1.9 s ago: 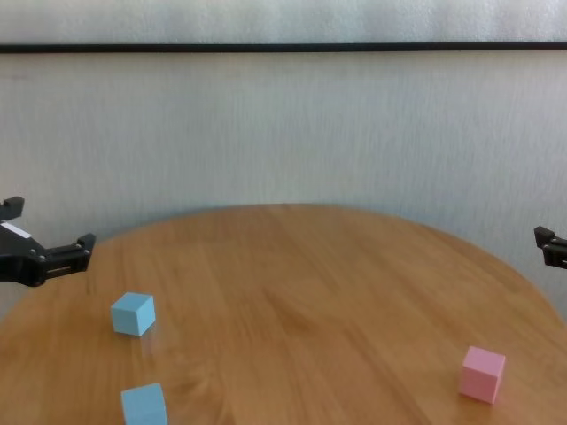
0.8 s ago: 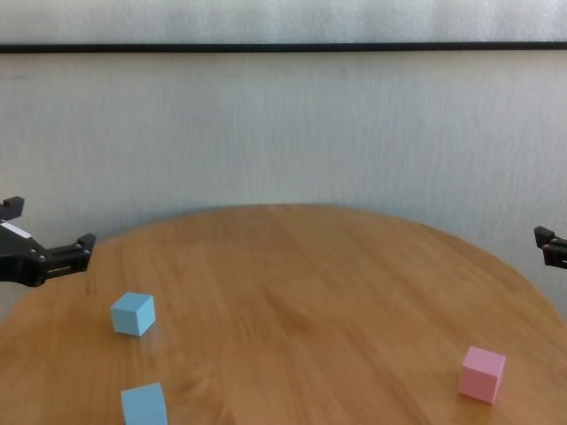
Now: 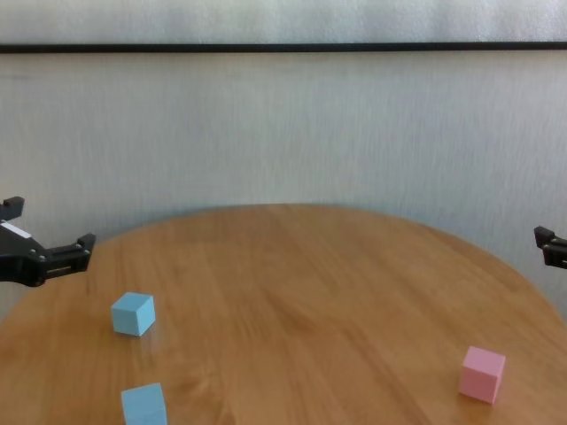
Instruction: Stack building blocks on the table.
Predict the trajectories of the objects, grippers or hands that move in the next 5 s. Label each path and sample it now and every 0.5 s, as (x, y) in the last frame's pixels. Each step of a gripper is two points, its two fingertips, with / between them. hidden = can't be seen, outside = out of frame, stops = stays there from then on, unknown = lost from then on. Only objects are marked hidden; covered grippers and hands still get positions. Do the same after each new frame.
robot's left gripper: (28, 197)/(94, 231) (31, 198)/(95, 233) (29, 206)/(89, 244) (45, 233)/(95, 273) (71, 276)/(109, 319) (96, 316)/(122, 364) (117, 337)/(136, 391) (128, 347)/(146, 404) (139, 354)/(157, 411) (146, 356)/(164, 414) (148, 361)/(166, 418)

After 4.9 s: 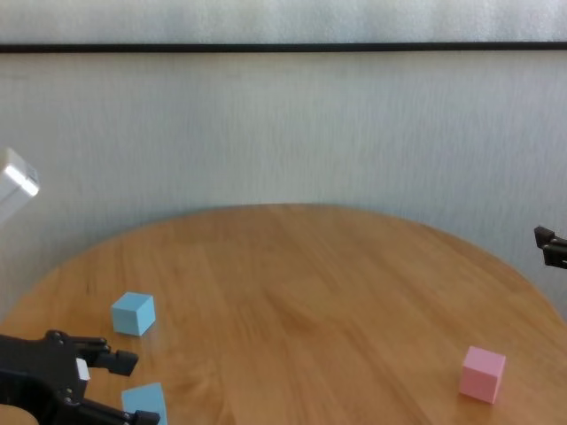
light blue cube: (144, 411) (144, 411) (144, 411) (143, 408) (142, 404) (140, 400) (165, 390) (191, 380) (216, 369) (233, 372) (250, 374)
robot's left gripper: (148, 360)/(166, 417) (147, 365)/(166, 421) (145, 368)/(165, 423) (145, 371)/outside (148, 375)/(164, 419) (151, 382)/(161, 410) (152, 380)/(160, 402) (177, 362)/(185, 383) (221, 353)/(230, 376) (247, 356)/(255, 380) (261, 358)/(268, 381)

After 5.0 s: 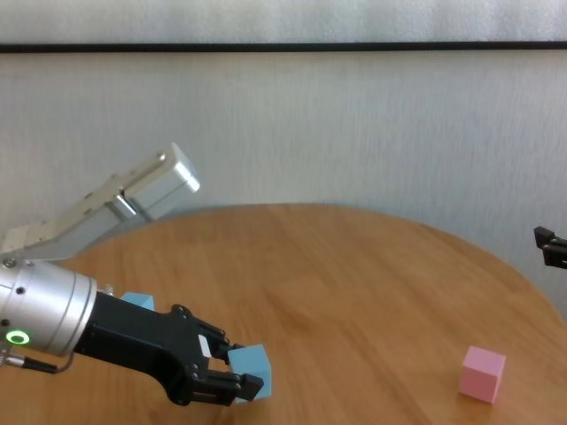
light blue cube: (250, 374) (246, 381) (243, 387) stops
robot's left gripper: (261, 358)/(268, 381) (264, 357)/(272, 382) (262, 351)/(275, 389) (260, 342)/(279, 396) (251, 301)/(278, 349) (190, 214)/(232, 239) (130, 183)/(178, 201) (123, 189)/(171, 208) stops
robot's right gripper: (537, 234)/outside (537, 234)/outside (537, 234)/outside (537, 234)/outside (537, 234)/outside (537, 234)/outside (537, 234)/outside (531, 234)/outside (491, 250)/(551, 217) (445, 298)/(493, 264) (449, 338)/(490, 300)

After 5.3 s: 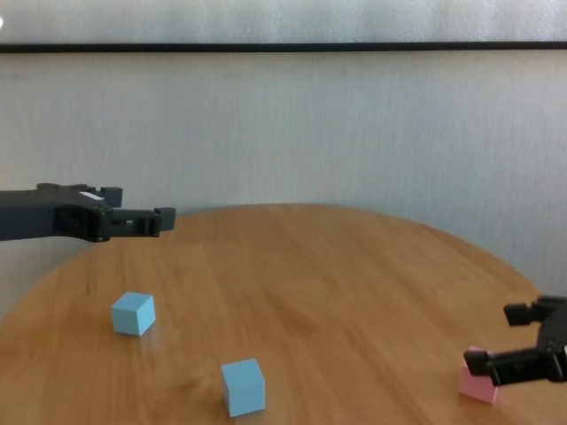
pink cube: (482, 375) (482, 375) (482, 375) (482, 375) (482, 375) (484, 374) (475, 365) (421, 340) (334, 319) (278, 330) (258, 337)
robot's right gripper: (460, 360)/(498, 321) (459, 384)/(495, 344) (455, 387)/(490, 348) (454, 386)/(489, 348) (455, 382)/(485, 349) (460, 375)/(480, 354) (455, 364)/(468, 349) (392, 328)/(405, 313) (308, 320)/(321, 303) (255, 333)/(268, 314) (232, 340)/(244, 321)

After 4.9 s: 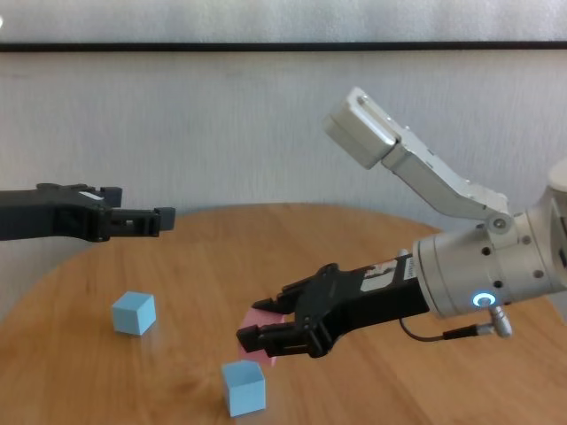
pink cube: (261, 336) (245, 341) (241, 350) (240, 354) stops
robot's right gripper: (235, 339)/(247, 320) (221, 346)/(233, 327) (214, 355)/(226, 335) (213, 360)/(224, 340) (214, 361)/(226, 342) (212, 364)/(227, 339) (205, 367)/(231, 326) (210, 326)/(246, 280) (262, 256)/(306, 220) (319, 219)/(367, 189) (328, 214)/(378, 185)

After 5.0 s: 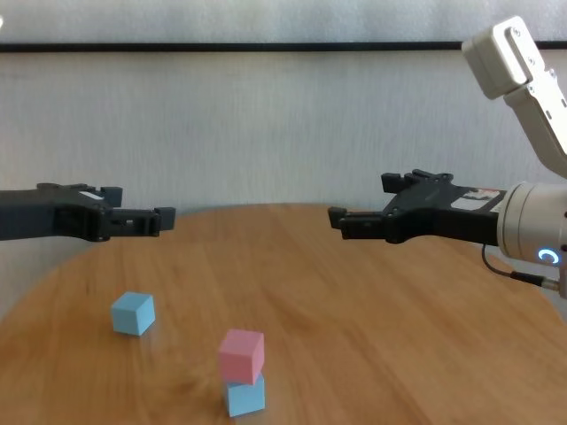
robot's left gripper: (128, 191)/(175, 210) (121, 213)/(169, 232) (109, 247)/(160, 265) (105, 263)/(157, 283) (110, 271)/(161, 292) (107, 274)/(158, 294) (106, 277)/(157, 296) (109, 282)/(159, 300) (111, 288)/(161, 305) (115, 293)/(165, 309) (120, 295)/(168, 311)

